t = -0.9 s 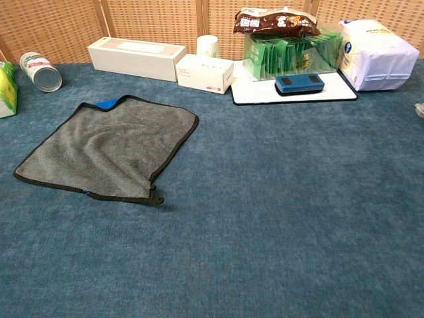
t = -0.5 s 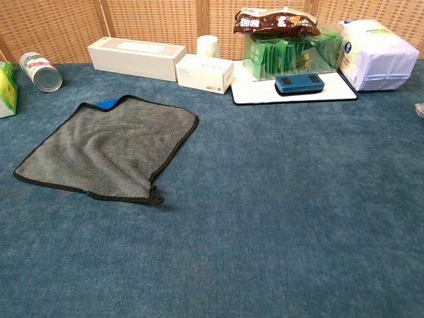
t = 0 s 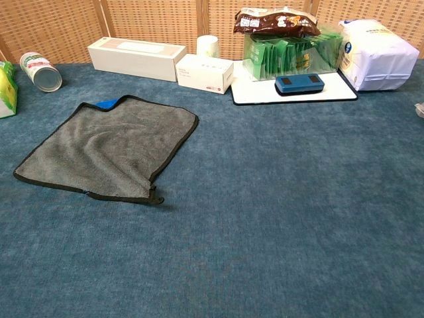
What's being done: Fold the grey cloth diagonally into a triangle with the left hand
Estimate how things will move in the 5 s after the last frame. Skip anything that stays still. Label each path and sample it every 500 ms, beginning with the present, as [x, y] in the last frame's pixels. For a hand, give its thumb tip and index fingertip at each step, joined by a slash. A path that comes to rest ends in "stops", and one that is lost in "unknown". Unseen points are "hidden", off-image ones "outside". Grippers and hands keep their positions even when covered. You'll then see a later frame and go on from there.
left robot hand: outside outside [42, 94]/[56, 51] [81, 105]/[92, 70] [103, 114]/[110, 86] [107, 113]/[113, 94] [109, 112]/[111, 100] [107, 109]/[106, 101] [112, 104]/[110, 97] [113, 101]/[111, 94] [101, 104]/[100, 97]

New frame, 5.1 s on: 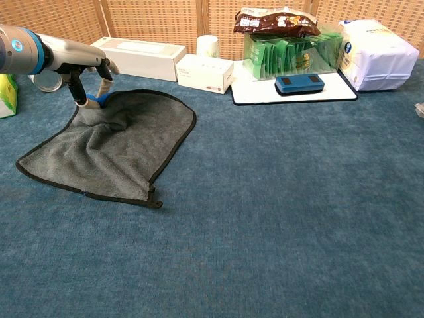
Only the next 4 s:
grey and blue cloth: [110, 144] [109, 149] [109, 152] [110, 158] [112, 164] [114, 167] [114, 172] stops
left robot hand: [99, 105]/[98, 98] [108, 121]/[107, 113] [106, 132]/[105, 123] [109, 149]/[109, 138] [115, 168]/[116, 157] [120, 182]/[123, 172] [107, 191]/[175, 137] [83, 147]/[138, 85] outside

